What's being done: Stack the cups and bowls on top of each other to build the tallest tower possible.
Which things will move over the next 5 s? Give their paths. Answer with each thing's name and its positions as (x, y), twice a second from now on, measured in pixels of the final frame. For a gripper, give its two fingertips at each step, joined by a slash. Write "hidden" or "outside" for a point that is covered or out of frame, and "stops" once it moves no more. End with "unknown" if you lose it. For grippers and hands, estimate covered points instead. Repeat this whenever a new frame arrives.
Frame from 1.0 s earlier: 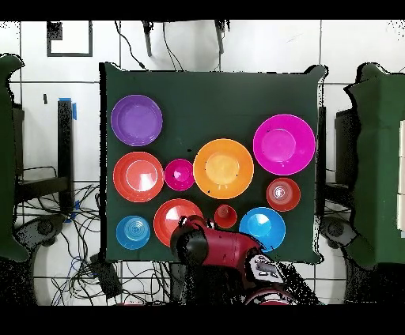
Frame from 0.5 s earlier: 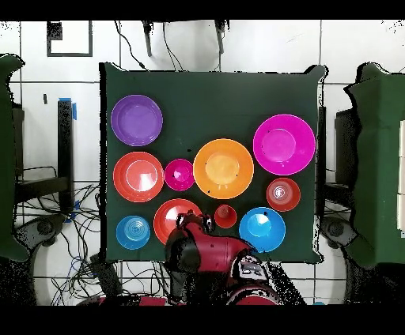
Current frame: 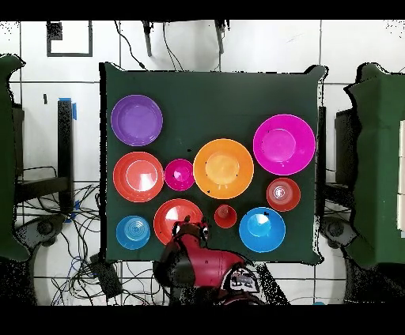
red bowl: (179, 224) (179, 224) (179, 224) (179, 224) (181, 225) (187, 232) stops
gripper: (189, 218)/(201, 219) (190, 227)/(202, 228) (191, 227)/(203, 229) (186, 210)/(197, 214) (181, 216)/(192, 220) (188, 246)/(198, 252) (182, 243)/(192, 248) (179, 236)/(190, 241) (184, 222)/(195, 227) (186, 206)/(197, 211) (189, 201)/(200, 205)

